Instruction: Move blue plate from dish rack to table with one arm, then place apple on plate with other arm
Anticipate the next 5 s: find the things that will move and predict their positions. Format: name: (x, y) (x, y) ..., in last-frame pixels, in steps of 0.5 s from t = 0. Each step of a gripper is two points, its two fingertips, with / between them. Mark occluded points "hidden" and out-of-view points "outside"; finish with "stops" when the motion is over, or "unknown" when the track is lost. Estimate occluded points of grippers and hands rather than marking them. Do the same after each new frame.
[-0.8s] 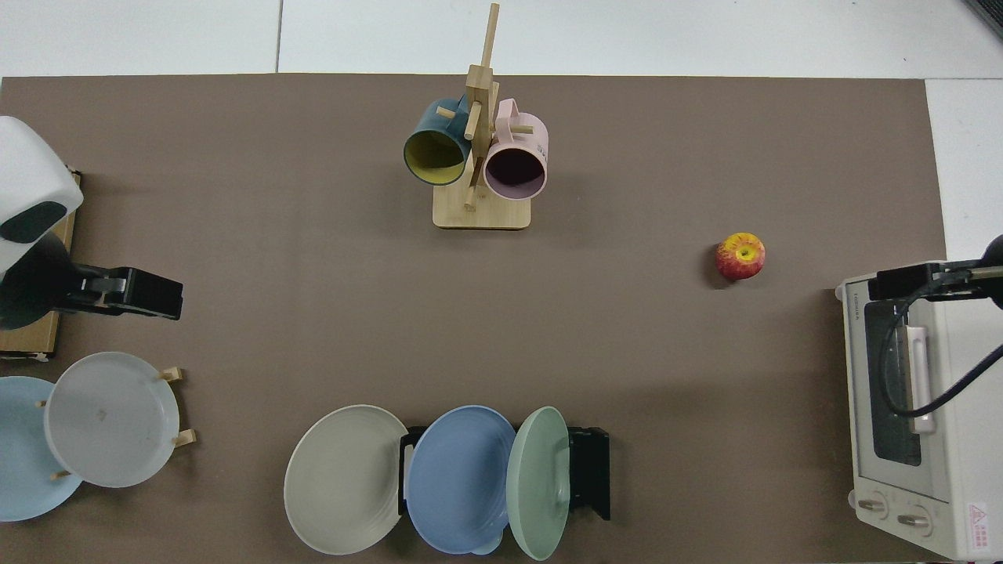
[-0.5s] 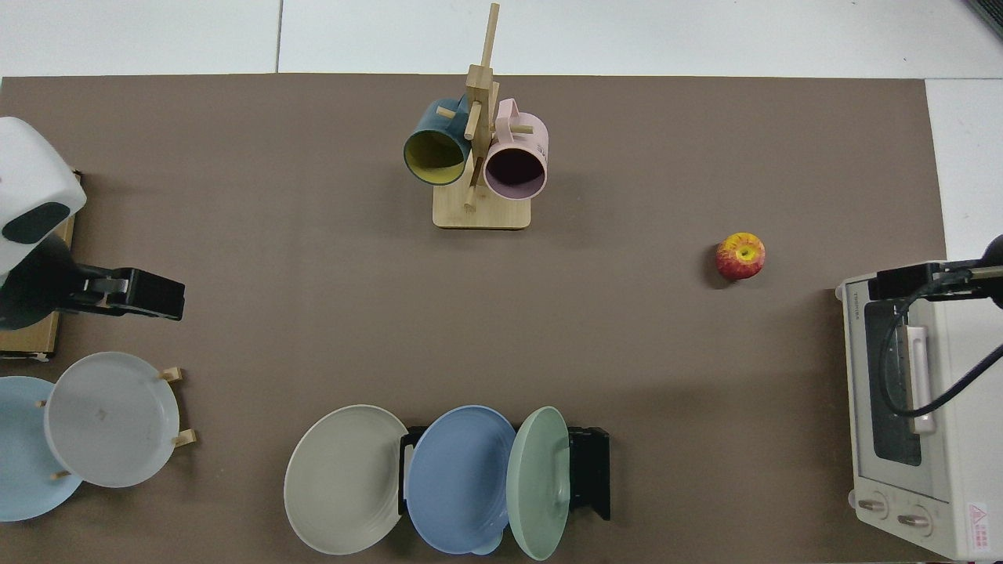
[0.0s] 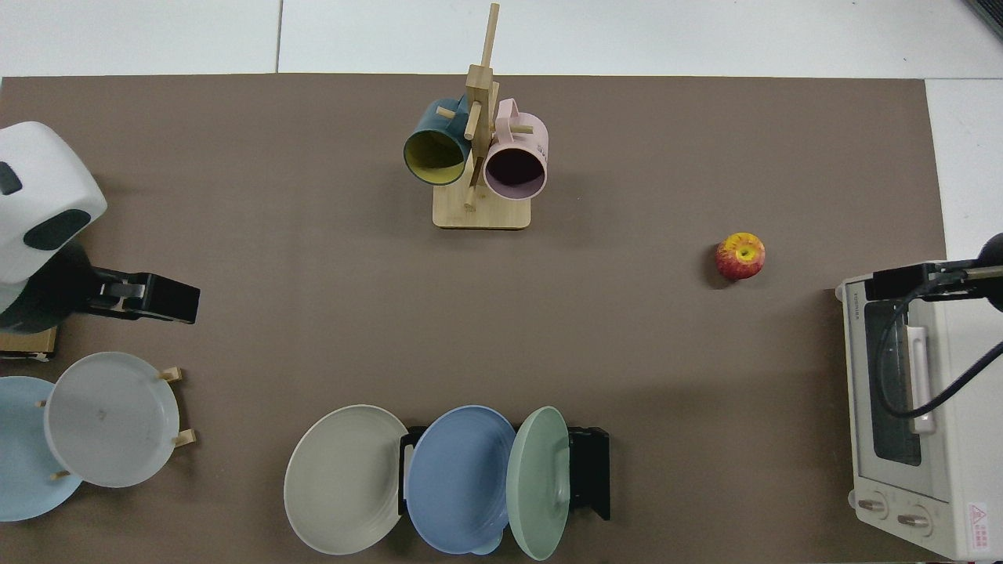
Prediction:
blue plate: (464, 479) (464, 479) (464, 479) (464, 479) (464, 479) (464, 479) (465, 477) (440, 426) (413, 360) (422, 305) (436, 315)
red-yellow apple: (740, 255) (740, 255) (740, 255) (740, 255) (740, 255) (740, 255) (740, 255) (734, 252) (726, 244) (721, 216) (715, 226)
robot's left gripper: (190, 313)/(92, 306) (190, 314)/(93, 306) (191, 317)/(94, 309) (277, 374)/(189, 358) (420, 423)/(352, 410) (455, 480)/(395, 465) (434, 477)/(423, 475) (406, 442)/(397, 440) (373, 360)/(364, 361) (379, 311)/(372, 312) (398, 320)/(392, 321)
robot's right gripper: (952, 289)/(873, 291) (950, 289)/(872, 291) (929, 258)/(853, 261) (815, 236)/(754, 241) (779, 249)/(725, 261) (762, 239)/(711, 253) (763, 236)/(712, 250) (758, 241)/(711, 254) (738, 231)/(699, 244) (737, 202)/(692, 208) (730, 215)/(686, 216)

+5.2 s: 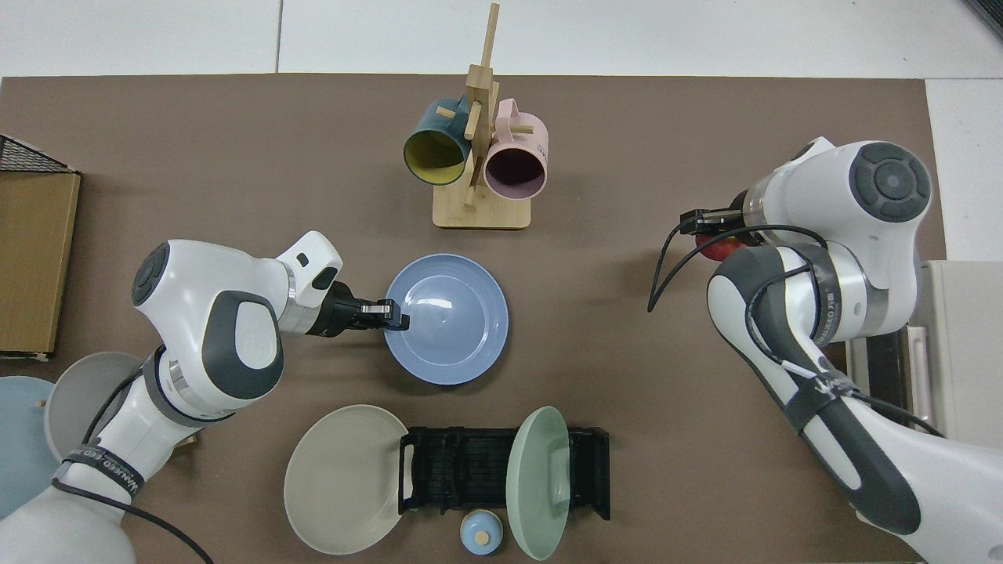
red-yellow apple: (719, 238) (721, 251) (644, 262) (515, 307) (463, 326) (463, 330) stops
robot's left gripper: (407, 323)/(401, 323) (419, 290)/(380, 293) (390, 270)/(329, 269) (333, 310)/(255, 307) (272, 348)/(180, 349) (253, 343)/(161, 347) (240, 338)/(147, 344) (228, 333)/(135, 341) stops
robot's right gripper: (738, 227)/(694, 227) (742, 242)/(697, 239) (661, 255)/(616, 247) (530, 303)/(486, 296) (486, 319)/(444, 308) (486, 325)/(444, 314) (486, 330)/(441, 319) (511, 305)/(456, 289) (698, 258)/(633, 244) (836, 246)/(769, 242) (873, 278)/(800, 283)

